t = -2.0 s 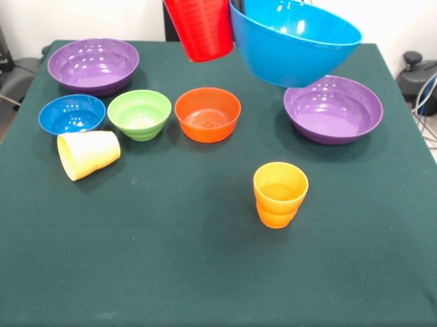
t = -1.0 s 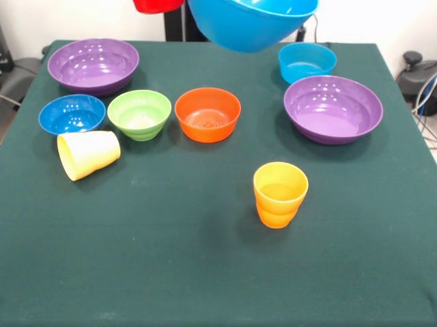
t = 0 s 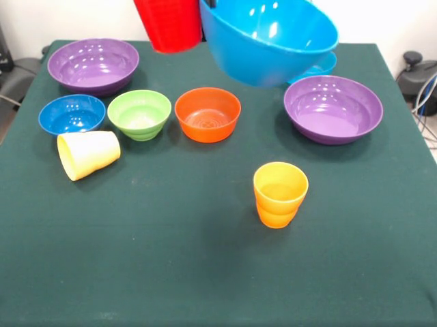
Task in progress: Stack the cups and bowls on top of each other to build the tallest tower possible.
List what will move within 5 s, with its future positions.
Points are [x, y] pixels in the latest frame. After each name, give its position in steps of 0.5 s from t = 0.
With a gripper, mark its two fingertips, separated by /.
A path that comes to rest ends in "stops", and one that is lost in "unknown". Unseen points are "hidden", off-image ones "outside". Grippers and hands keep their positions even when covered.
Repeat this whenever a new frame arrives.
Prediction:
red cup: [168, 14] [176, 48] [177, 75] [171, 84] [192, 87] [230, 104] [218, 125] [206, 131] [204, 130] [202, 130] [199, 127]
large blue bowl: [266, 35] [265, 68] [264, 91] [265, 103] [300, 113] [346, 133] [329, 151] [314, 156] [315, 155] [313, 155] [310, 152]
gripper: [204, 9]/[204, 9] [210, 51]/[210, 51] [210, 81]/[210, 81] [209, 89]/[209, 89] [227, 91]/[226, 91] [285, 109]/[284, 109] [262, 133]/[262, 133] [247, 139]/[247, 139] [247, 138]/[247, 138] [245, 137]/[244, 137] [242, 136]/[242, 136]

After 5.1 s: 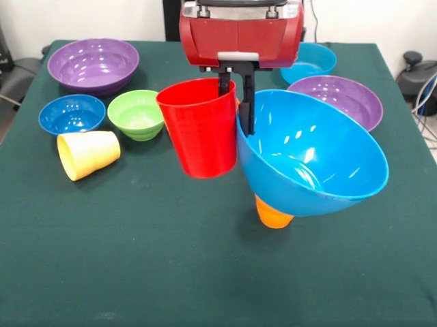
red cup: [199, 127] [194, 99] [173, 81] [165, 82] [162, 84] [163, 86] [166, 89] [196, 91] [229, 112] [228, 121] [220, 124]
large blue bowl: [309, 152] [304, 127] [281, 111] [270, 112] [265, 113] [264, 116] [266, 119] [292, 119] [322, 137] [321, 145] [316, 149]
gripper: [241, 133]/[240, 133] [236, 104]/[235, 104] [213, 88]/[213, 88] [204, 90]/[203, 90] [204, 92]/[203, 92] [200, 95]/[200, 94] [207, 98]/[206, 97] [238, 99]/[237, 99] [268, 121]/[267, 121] [266, 129]/[266, 129] [255, 130]/[254, 130]

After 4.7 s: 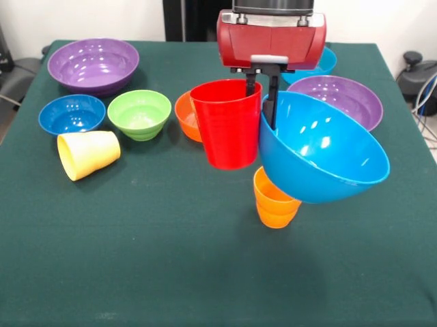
red cup: [227, 123] [215, 125] [205, 129] [202, 136] [204, 134] [205, 115] [203, 97] [202, 92] [202, 93] [200, 95] [192, 94]
large blue bowl: [321, 146] [313, 150] [305, 155] [300, 160] [299, 156] [300, 138] [296, 121] [292, 115] [291, 116] [289, 118] [280, 119]
gripper: [265, 130]/[264, 129] [254, 130]/[253, 130] [245, 133]/[244, 133] [239, 142]/[239, 142] [240, 145]/[240, 145] [242, 126]/[241, 125] [239, 103]/[238, 103] [237, 96]/[236, 96] [236, 100]/[236, 100] [236, 101]/[236, 101] [230, 102]/[229, 102]

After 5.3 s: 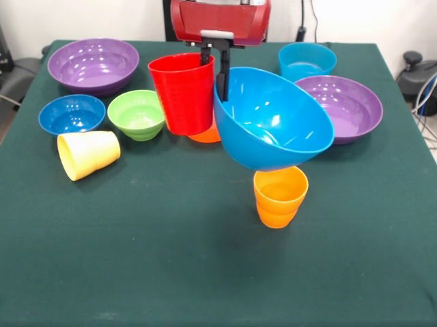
red cup: [184, 93] [181, 99] [186, 107] [189, 112] [187, 120] [196, 126] [224, 132] [244, 134] [248, 133] [227, 132] [221, 132]
large blue bowl: [271, 119] [265, 124] [268, 130] [273, 136] [276, 143] [289, 145] [320, 144] [340, 141] [344, 137] [324, 138] [318, 138]
gripper: [217, 100]/[217, 100] [213, 109]/[212, 109] [221, 116]/[221, 116] [220, 118]/[219, 118] [218, 127]/[218, 127] [228, 128]/[228, 128] [257, 132]/[257, 132] [279, 134]/[279, 134] [280, 130]/[280, 130] [257, 129]/[257, 129] [252, 129]/[252, 129]

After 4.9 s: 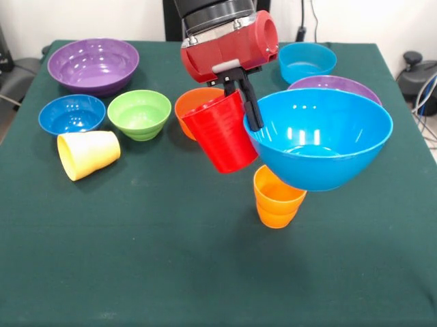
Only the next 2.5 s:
red cup: [221, 132] [221, 133] [222, 133] [221, 127] [219, 126] [203, 131]
large blue bowl: [318, 138] [318, 138] [315, 137] [310, 129] [308, 128] [292, 136]
gripper: [252, 129]/[252, 129] [253, 130]/[252, 130] [254, 132]/[253, 132] [250, 125]/[250, 125] [249, 125]/[248, 125] [234, 132]/[233, 132]

